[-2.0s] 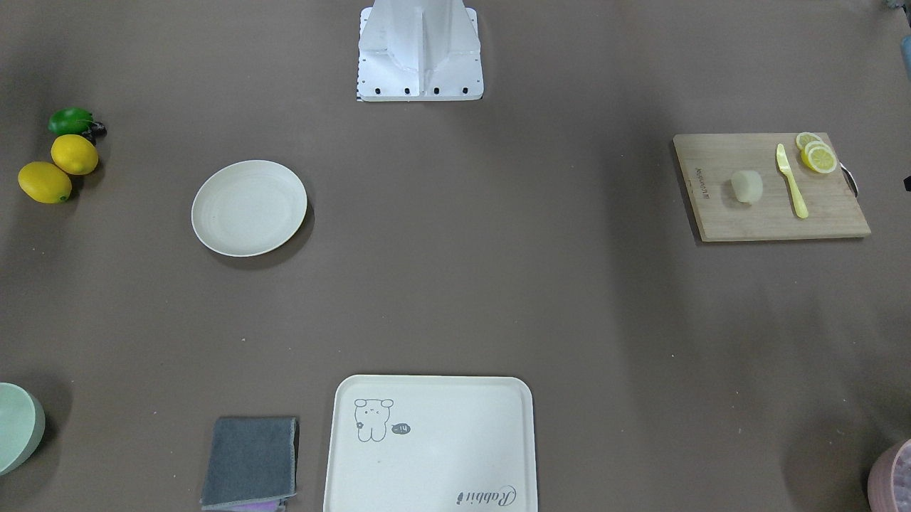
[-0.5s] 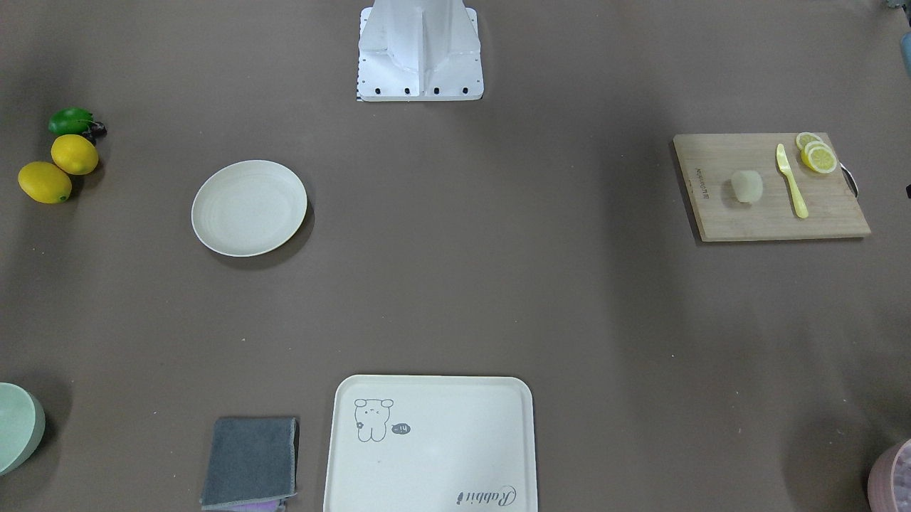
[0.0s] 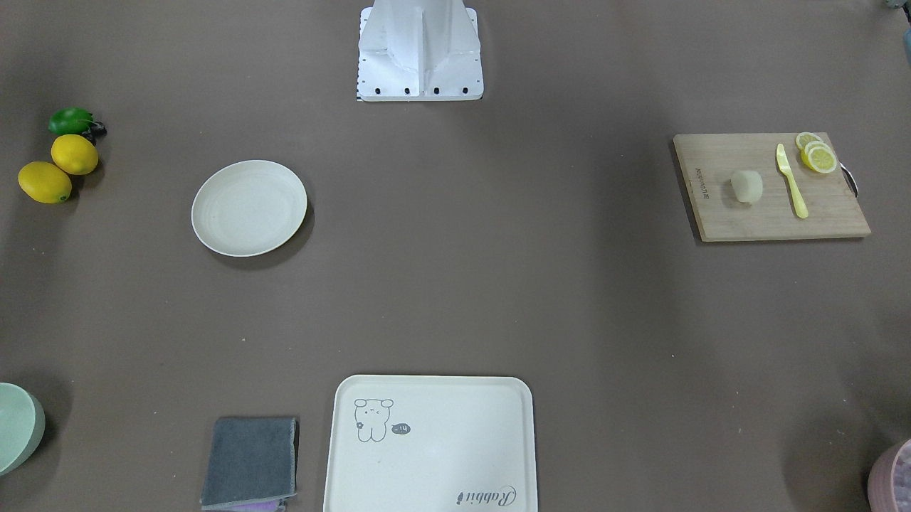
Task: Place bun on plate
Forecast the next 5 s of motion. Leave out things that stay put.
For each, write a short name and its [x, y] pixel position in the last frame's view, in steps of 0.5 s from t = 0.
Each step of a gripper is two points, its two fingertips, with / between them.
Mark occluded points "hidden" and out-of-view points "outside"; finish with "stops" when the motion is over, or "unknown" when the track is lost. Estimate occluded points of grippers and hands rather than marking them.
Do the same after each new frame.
round white plate: [249, 208] [249, 208] [249, 208] [249, 208] [249, 208] [249, 208] [249, 208] [245, 208] [292, 209] [345, 211] [398, 213]
robot's left gripper: outside outside/[901, 198] [883, 210]/[835, 195] [816, 195]/[773, 184] [791, 198]/[749, 186] stops
robot's right gripper: outside outside outside [18, 189]/outside [96, 193]/[46, 193] [164, 205]/[122, 205] [207, 206]/[170, 208] [201, 205]/[189, 205] [204, 203]/[201, 203] [258, 205]/[256, 205] [350, 202]/[348, 202]

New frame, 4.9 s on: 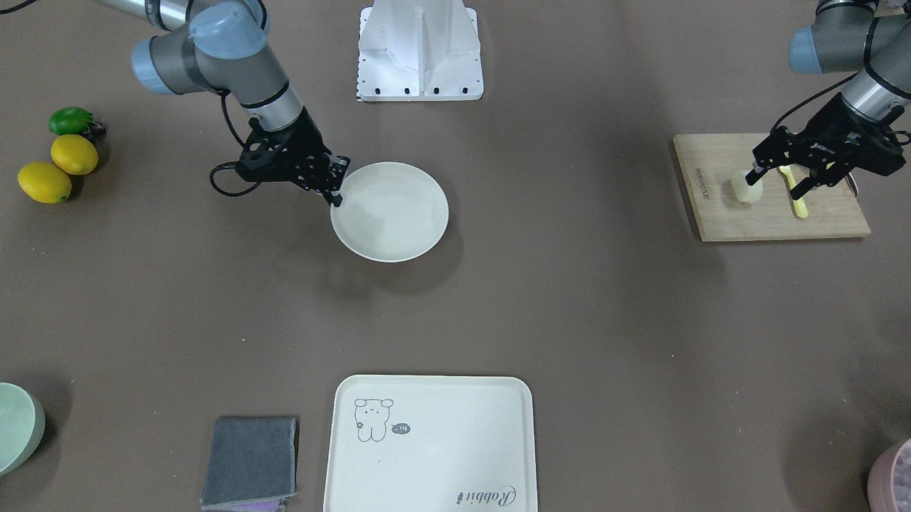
round white plate: [390, 212] [442, 220] [448, 222] stops
pale steamed bun: [746, 186] [746, 186] [746, 186] [746, 186] [746, 186] [747, 187] [748, 188] [738, 188] [698, 191] [610, 196] [521, 201]
robot's left gripper: [791, 197]/[749, 183] [787, 196]/[745, 181] [787, 195]/[746, 181] [800, 190]/[757, 180] [788, 188]/[745, 180] [771, 188]/[732, 179] [764, 191]/[729, 183] [748, 192]/[733, 188] [715, 199]/[702, 195] [647, 224]/[633, 220] [521, 212]/[505, 209]
robot's right gripper: [336, 202]/[334, 202] [394, 209]/[392, 209] [407, 209]/[386, 209] [395, 207]/[350, 205] [358, 211]/[310, 208] [349, 211]/[301, 209] [339, 215]/[291, 212] [296, 229]/[245, 225] [145, 231]/[88, 230] outside outside

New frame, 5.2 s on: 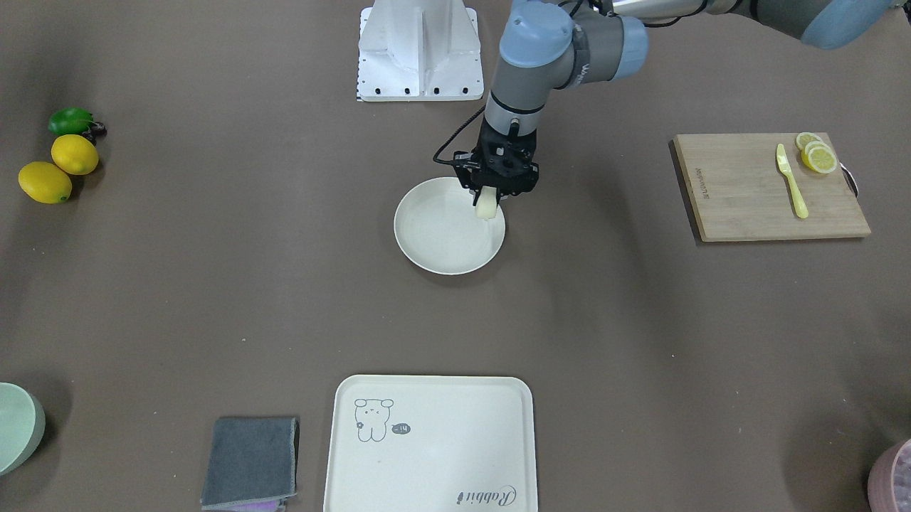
pale steamed bun: [487, 203] [449, 216] stops
robot's left gripper: [494, 206]/[477, 203] [462, 215]/[437, 212] [461, 219]/[425, 213] [492, 196]/[449, 191] [666, 231]/[605, 221] outside/[863, 218] outside outside outside outside outside

